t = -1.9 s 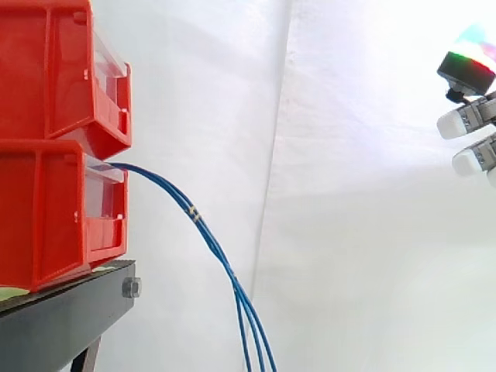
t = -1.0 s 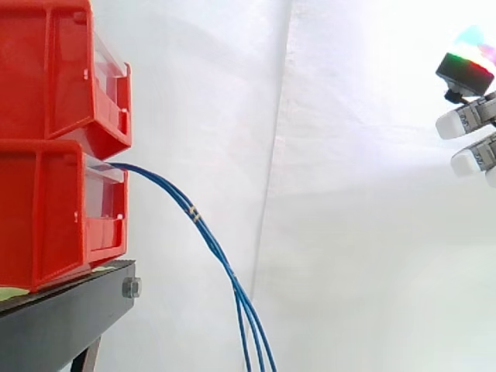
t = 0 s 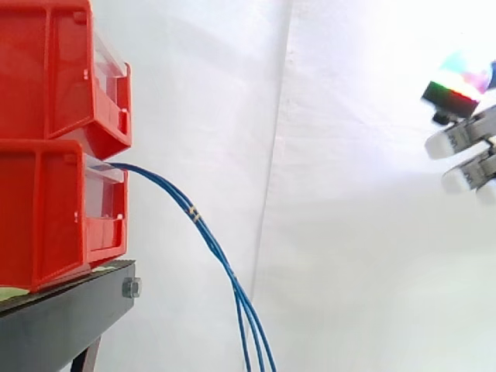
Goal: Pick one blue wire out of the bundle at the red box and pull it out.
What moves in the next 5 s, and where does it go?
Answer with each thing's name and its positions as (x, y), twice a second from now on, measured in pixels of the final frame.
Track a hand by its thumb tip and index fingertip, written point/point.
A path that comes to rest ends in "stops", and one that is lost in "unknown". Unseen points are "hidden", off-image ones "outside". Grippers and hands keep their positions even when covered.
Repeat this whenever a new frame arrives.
five-fingered robot hand: (494, 16)/(458, 76) (415, 126)/(338, 212) (342, 161)/(268, 241) (296, 189)/(224, 267) (282, 206)/(208, 282) (274, 217)/(205, 288) (268, 223)/(203, 288) (255, 213)/(189, 277) (246, 206)/(190, 262) (199, 223)/(150, 276) (178, 250)/(130, 302)

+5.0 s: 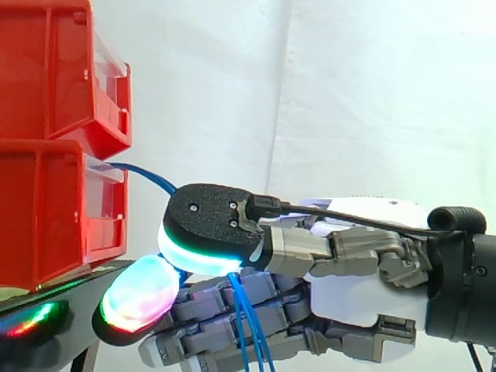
blue wire: (215, 243) (215, 243) (215, 243) (215, 243) (217, 243) (213, 243) (212, 243) (215, 242) (220, 240) (242, 229) (311, 175)
pair of blue wires: (217, 253) (217, 253) (217, 253) (217, 253) (219, 252) (215, 253) (215, 253) (217, 251) (222, 250) (241, 235) (305, 171)
five-fingered robot hand: (178, 250)/(130, 302) (189, 234)/(136, 304) (205, 191)/(153, 263) (214, 188)/(164, 248) (222, 191)/(173, 245) (220, 201)/(169, 245) (221, 200)/(166, 244) (224, 208)/(172, 248) (225, 215)/(180, 249) (245, 211)/(204, 241) (335, 161)/(292, 195)

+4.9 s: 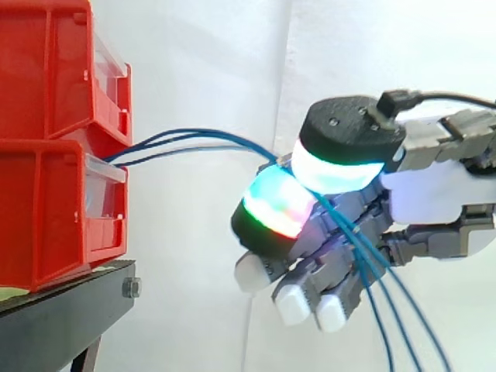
blue wire: (312, 191) (310, 114) (301, 112) (296, 101) (292, 94) (286, 95) (277, 82) (266, 76) (252, 77) (242, 78) (239, 81)
pair of blue wires: (301, 183) (324, 122) (201, 245) (190, 243) (184, 242) (195, 242) (201, 242) (199, 242) stops
five-fingered robot hand: (319, 170)/(277, 205) (397, 121)/(351, 158) (439, 101)/(391, 139) (447, 81)/(398, 121) (463, 61)/(416, 102) (494, 35)/(472, 81) (494, 9)/(494, 55) (494, 2)/(494, 49) (494, 0)/(494, 46) (494, 0)/(494, 46) outside

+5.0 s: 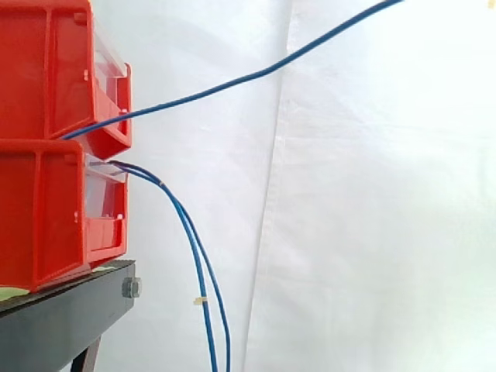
blue wire: (239, 81) (240, 81) (236, 81) (221, 79) (208, 77) (205, 78) (203, 79) (219, 88) (269, 95) (318, 126) (321, 175)
five-fingered robot hand: outside outside outside outside outside outside outside outside (480, 74)/(453, 108) (464, 207)/(400, 236) (476, 274)/(414, 299)

